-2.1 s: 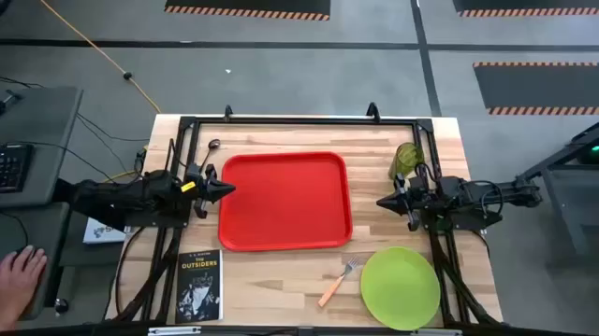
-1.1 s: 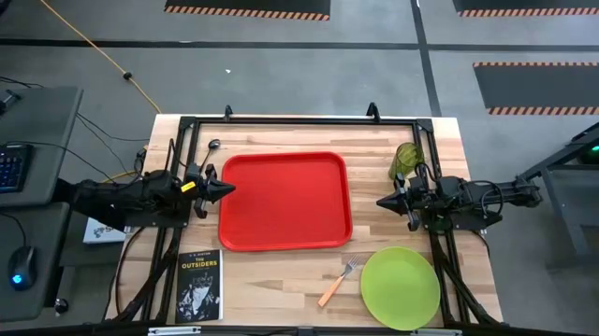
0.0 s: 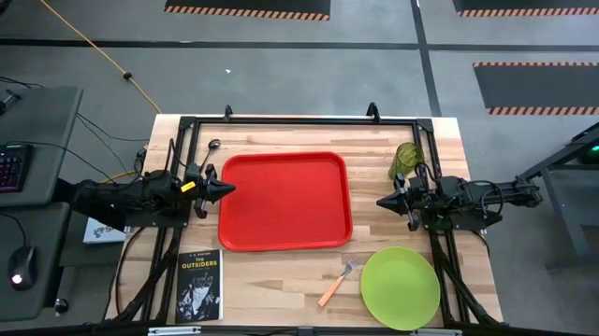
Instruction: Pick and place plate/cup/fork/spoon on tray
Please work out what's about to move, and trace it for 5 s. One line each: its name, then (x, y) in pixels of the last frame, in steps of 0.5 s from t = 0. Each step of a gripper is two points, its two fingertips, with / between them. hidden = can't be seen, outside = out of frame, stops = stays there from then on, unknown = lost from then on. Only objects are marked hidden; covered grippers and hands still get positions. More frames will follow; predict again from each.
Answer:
green translucent cup: (403, 161) (403, 161) (403, 161) (403, 161) (403, 161) (403, 161) (402, 162) (399, 165) (400, 165) (397, 168) (373, 151)
robot's right gripper: (376, 203)/(376, 203) (376, 203)/(376, 203) (380, 189)/(380, 189) (400, 146)/(400, 146) (404, 138)/(423, 140) (411, 155)/(430, 164) (405, 162)/(421, 173) (405, 163)/(420, 174) (406, 166)/(416, 174) (408, 173)/(409, 173) (378, 147)/(378, 147)

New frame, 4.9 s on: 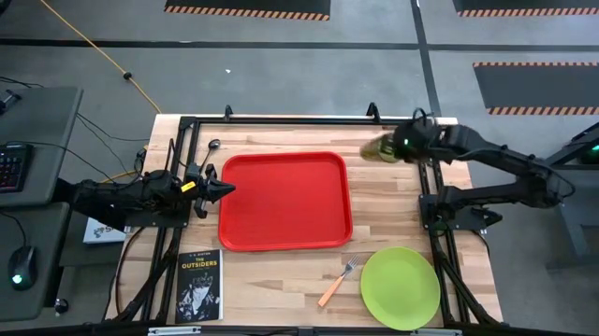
green translucent cup: (382, 148) (336, 160) (327, 159) stops
robot's right gripper: (391, 151)/(391, 151) (345, 159)/(345, 159) (336, 159)/(336, 159) (335, 159)/(336, 158) (335, 157)/(338, 156) (329, 158)/(340, 151) (332, 143)/(343, 135) (380, 150)/(392, 141) (379, 160)/(383, 156) (381, 144)/(378, 139) (376, 143)/(371, 138)

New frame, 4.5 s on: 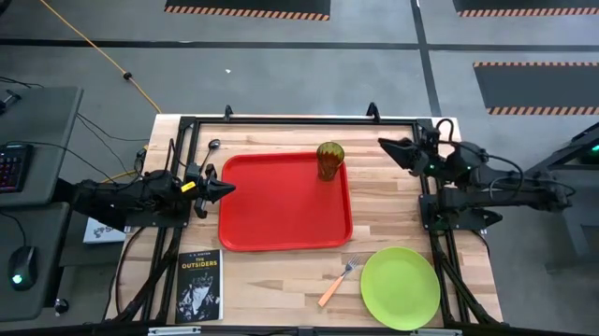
dark metal spoon: (207, 158) (207, 158) (207, 158) (207, 158) (207, 158) (207, 158) (207, 158) (207, 158) (207, 158) (211, 157) (209, 146)
robot's left gripper: (234, 188)/(234, 188) (231, 184)/(231, 184) (229, 174)/(229, 174) (228, 147)/(228, 150) (222, 134)/(233, 137) (201, 144)/(214, 147) (201, 149)/(213, 153) (205, 146)/(217, 148) (205, 149)/(214, 150) (211, 150)/(212, 150) (213, 138)/(213, 138)
robot's right gripper: (381, 144)/(378, 139) (376, 143)/(371, 138) (371, 141)/(368, 136) (370, 145)/(367, 138) (370, 151)/(366, 144) (365, 150)/(363, 144) (365, 145)/(364, 141) (365, 146)/(364, 142) stops

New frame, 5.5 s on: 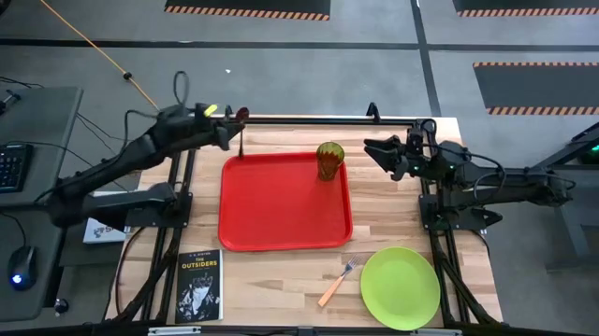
dark metal spoon: (241, 131) (275, 149) (289, 148) (293, 143) (295, 142) (299, 142) (307, 139) (307, 166) (275, 202) (244, 206) (236, 205)
robot's left gripper: (244, 126)/(244, 126) (278, 142)/(278, 142) (296, 138)/(296, 138) (296, 137)/(296, 137) (297, 136)/(297, 136) (299, 137)/(299, 137) (293, 137)/(293, 141) (239, 107)/(240, 116) (216, 103)/(216, 113) (209, 109)/(207, 120) (212, 112)/(211, 122)
robot's right gripper: (364, 147)/(363, 141) (322, 163)/(324, 152) (293, 163)/(295, 151) (299, 157)/(300, 149) (292, 157)/(294, 148) (291, 152)/(292, 151) (300, 150)/(300, 150) (306, 176)/(306, 176) (273, 221)/(273, 221) (237, 217)/(237, 217) (231, 214)/(231, 214)

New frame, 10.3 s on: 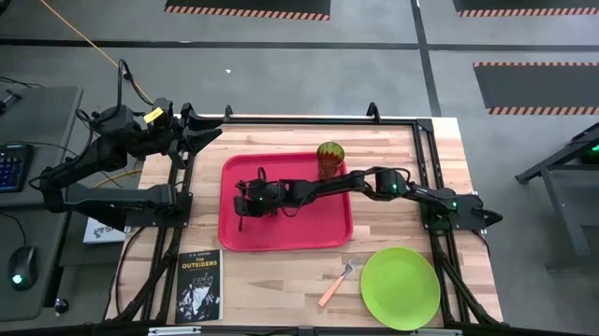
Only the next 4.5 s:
robot's right gripper: (239, 213)/(239, 213) (240, 213)/(240, 213) (244, 212)/(248, 213) (248, 193)/(250, 193) (255, 182)/(255, 182) (262, 180)/(262, 180) (257, 182)/(257, 182) (249, 180)/(249, 180) (243, 211)/(243, 211) (242, 222)/(242, 222)

